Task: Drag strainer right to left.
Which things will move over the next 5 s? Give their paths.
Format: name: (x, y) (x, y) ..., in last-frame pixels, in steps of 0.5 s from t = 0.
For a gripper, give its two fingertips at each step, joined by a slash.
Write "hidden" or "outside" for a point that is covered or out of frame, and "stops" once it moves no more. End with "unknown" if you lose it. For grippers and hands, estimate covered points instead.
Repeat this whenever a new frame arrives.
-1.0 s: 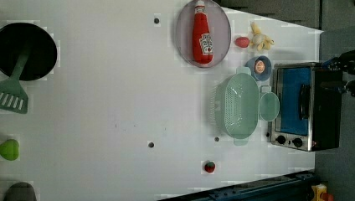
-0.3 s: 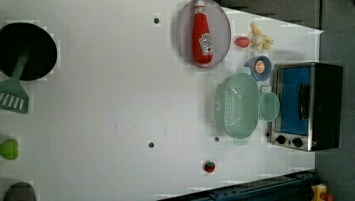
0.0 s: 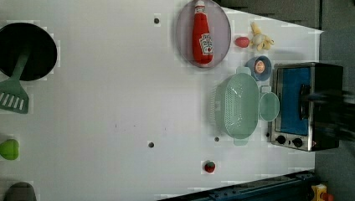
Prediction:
green oval strainer: (236, 106) (236, 106) (236, 106) (234, 106) (225, 108) (212, 112) (195, 112) (181, 111) (165, 108) (149, 106) (134, 111)
black robot gripper: (303, 98)/(314, 128) (231, 114)/(239, 135) (228, 93)/(231, 116) (222, 95)/(225, 118) (213, 99)/(215, 122) (192, 101)/(197, 123) (175, 97)/(178, 121) (161, 95)/(164, 120) (145, 92)/(147, 119) (129, 88)/(131, 116) (114, 93)/(116, 122)

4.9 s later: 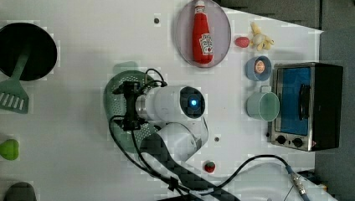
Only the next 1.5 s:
black robot gripper: (113, 92)/(114, 120) (120, 96)/(124, 125) outside outside

